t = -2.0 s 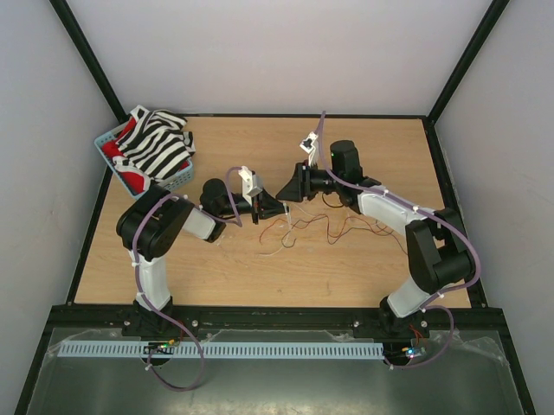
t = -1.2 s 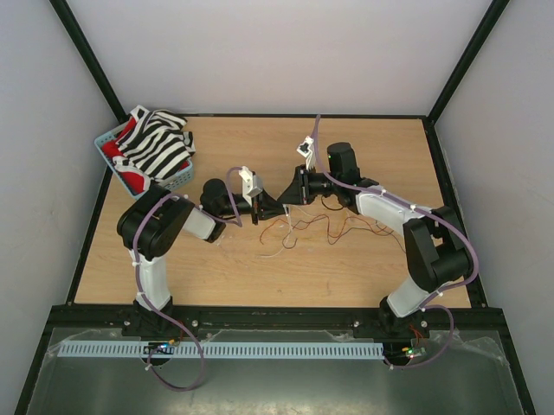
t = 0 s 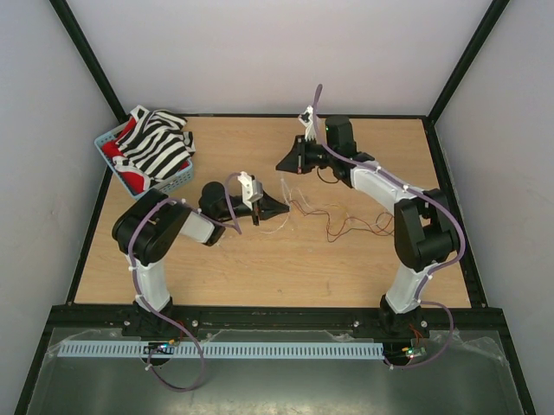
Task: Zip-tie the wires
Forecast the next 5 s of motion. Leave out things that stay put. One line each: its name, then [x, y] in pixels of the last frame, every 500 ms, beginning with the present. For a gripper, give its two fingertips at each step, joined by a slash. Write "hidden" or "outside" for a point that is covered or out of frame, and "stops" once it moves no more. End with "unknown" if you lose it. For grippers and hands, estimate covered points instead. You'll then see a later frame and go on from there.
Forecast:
robot's left gripper: [289, 208]/[289, 208] [275, 192]/[277, 200] [281, 189]/[285, 202] [287, 188]/[291, 201] [291, 193]/[292, 195] [292, 193]/[293, 194] [293, 194]/[293, 196] [295, 194]/[295, 195] [296, 192]/[296, 193] [295, 195]/[296, 196] [295, 199]/[296, 200]
robot's right gripper: [278, 167]/[278, 167] [283, 183]/[283, 183] [282, 179]/[282, 179] [283, 182]/[283, 182] [283, 183]/[283, 183] [282, 182]/[284, 181] [285, 186]/[287, 185] [286, 186]/[286, 185] [286, 180]/[286, 180] [285, 178]/[285, 178] [285, 171]/[285, 171]

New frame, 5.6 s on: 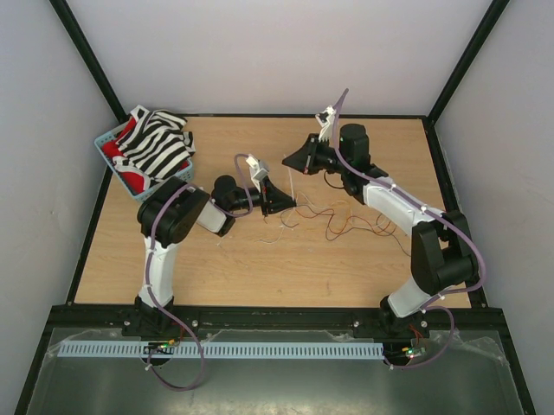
white zip tie: [291, 182] [292, 179] [292, 176] [281, 163] [275, 152] [273, 149] stops
bundle of thin coloured wires: [333, 222] [333, 222] [334, 222] [333, 218] [332, 212] stops
robot's left gripper: [296, 202]/[296, 204] [296, 203]/[297, 205] [296, 206]/[296, 207] [285, 189]/[286, 190] [283, 184]/[284, 185] stops
robot's right gripper: [284, 160]/[284, 160] [285, 155]/[285, 155] [288, 149]/[293, 147] [314, 155]/[336, 145] [315, 175]/[337, 167] [313, 187]/[331, 178] [296, 196]/[308, 189] [272, 211]/[281, 205] [266, 209]/[275, 201] [264, 210]/[272, 202] [266, 209]/[266, 209]

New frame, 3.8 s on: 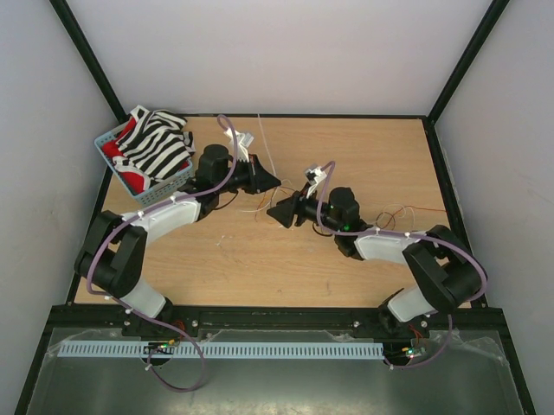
robot's right gripper: [267, 210]/[276, 203] [265, 209]/[273, 201] [265, 211]/[268, 207] [266, 210]/[266, 210] [262, 233]/[262, 233] [259, 237]/[263, 231] [286, 223]/[303, 207] [306, 183]/[321, 176] [291, 193]/[300, 186] [289, 197]/[297, 187] [287, 203]/[292, 196]

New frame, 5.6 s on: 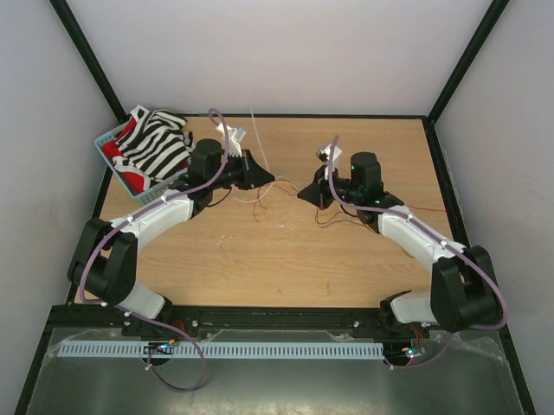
robot's right gripper: [298, 194]/[298, 194] [309, 186]/[309, 186] [303, 192]/[313, 184] [290, 166]/[301, 161] [270, 209]/[277, 200] [260, 208]/[268, 201] [258, 211]/[266, 204] [258, 208]/[258, 208] [251, 239]/[251, 239] [253, 247]/[255, 244] [265, 243]/[275, 228]

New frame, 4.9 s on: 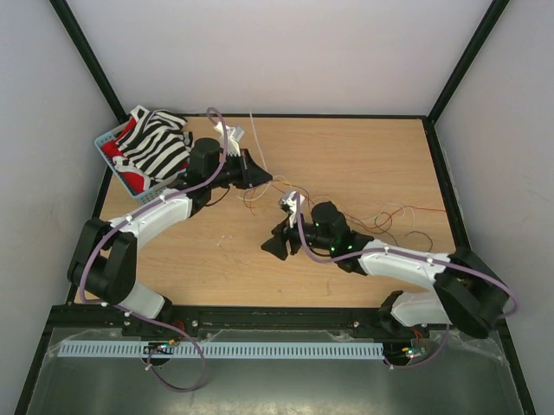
white zip tie: [259, 145] [261, 146] [264, 146] [267, 148] [269, 149] [271, 148] [271, 145] [271, 145] [272, 150] stops
robot's left gripper: [269, 176]/[271, 176] [270, 176]/[272, 176] [274, 179]/[275, 180] [275, 181]/[276, 181] [278, 182]/[279, 182] [281, 182]/[283, 182] [283, 179]/[284, 180] [287, 178]/[288, 179] [284, 185]/[285, 185] stops
robot's right gripper: [262, 246]/[271, 231] [283, 195]/[298, 184] [288, 168]/[306, 163] [301, 167]/[310, 164] [291, 159]/[306, 157] [272, 162]/[280, 161] [272, 155]/[272, 155] [273, 148]/[273, 148] [276, 152]/[285, 150] [312, 158]/[322, 154] [304, 182]/[310, 176]

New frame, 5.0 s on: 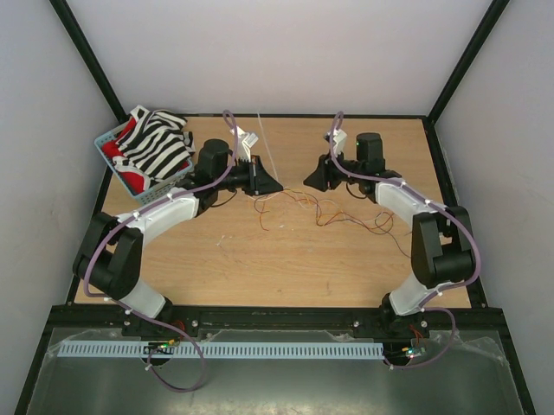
white zip tie: [268, 150] [269, 150] [269, 150] [269, 150] [268, 150] [259, 148] [257, 149] [257, 149] [258, 149] [264, 149] [272, 147]
robot's right gripper: [303, 182]/[309, 177] [295, 195]/[300, 189] [291, 198]/[295, 193] [294, 198]/[298, 193] [297, 195]/[297, 195] [313, 183]/[313, 183] [317, 181]/[317, 181] [325, 179]/[325, 179] [319, 175]/[329, 169] [302, 166]/[312, 161] [294, 175]/[302, 169]

